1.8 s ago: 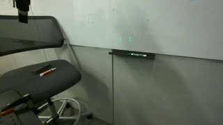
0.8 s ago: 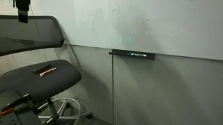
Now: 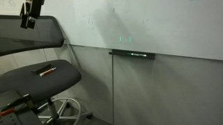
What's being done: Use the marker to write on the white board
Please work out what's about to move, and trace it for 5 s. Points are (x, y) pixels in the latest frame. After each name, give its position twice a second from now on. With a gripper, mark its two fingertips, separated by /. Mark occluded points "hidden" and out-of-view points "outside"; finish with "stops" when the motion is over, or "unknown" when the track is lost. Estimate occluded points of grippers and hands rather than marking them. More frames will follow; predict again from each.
gripper: (31, 28)/(25, 29) (48, 25)/(38, 28) (50, 37)/(39, 39) (45, 42)/(33, 44) (42, 43)/(30, 45) (42, 43)/(30, 46) (52, 53)/(40, 54) (60, 64)/(48, 64) (55, 70)/(42, 71) (63, 74)/(51, 76) (68, 76)/(56, 78)

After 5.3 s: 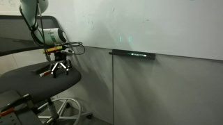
gripper: (67, 75)/(55, 77) (60, 76)/(48, 79) (61, 72)/(47, 76) (67, 69)/(54, 73) (69, 70)/(57, 74) (59, 70)/(47, 74) (53, 68)/(42, 72) (54, 65)/(42, 70) (54, 64)/(41, 67) (56, 64)/(43, 65) (57, 64)/(43, 66)

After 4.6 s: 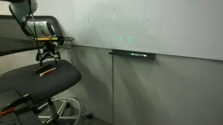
red and white marker: (48, 72) (48, 72) (48, 72) (46, 73) (44, 73) (43, 72) (43, 71) (42, 70) (41, 64) (42, 57) (49, 47)
black whiteboard eraser: (41, 69) (41, 69) (41, 69) (39, 69) (39, 69) (37, 69) (35, 70) (33, 70) stops
gripper: (56, 64)/(42, 65) (57, 64)/(43, 66) (57, 66)/(43, 67) (53, 72)/(39, 73) (49, 73)/(38, 75) (46, 75)/(41, 75) (45, 75)/(41, 75) (45, 73)/(41, 74) (43, 66)/(40, 67) (46, 59)/(43, 60) (51, 50)/(48, 52)

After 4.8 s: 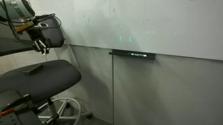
red and white marker: (45, 52) (55, 39) (65, 26) (70, 19) (71, 17) (73, 15) (71, 14) (69, 14) (68, 12) (68, 9) (72, 6)
gripper: (49, 54)/(46, 55) (57, 44)/(55, 45) (72, 27)/(70, 29) (78, 20)/(76, 22) (81, 19)/(79, 21) (79, 16)/(77, 19) (77, 15)/(76, 18) (75, 15)/(74, 18) (71, 11)/(71, 15) (70, 7)/(70, 10) (75, 2)/(75, 6)

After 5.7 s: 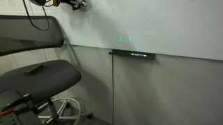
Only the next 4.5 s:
red and white marker: (82, 4) (82, 6) (80, 12) (77, 20) (68, 36) (60, 54) (52, 63) (44, 66) (40, 71) (37, 73)
gripper: (87, 1)/(86, 5) (87, 5)/(86, 8) (84, 11)/(83, 14) (82, 20)/(81, 23) (72, 38)/(70, 40) (63, 58)/(61, 59) (56, 65)/(53, 66) (45, 68)/(41, 68) (40, 73)/(36, 73) (39, 76)/(35, 75)

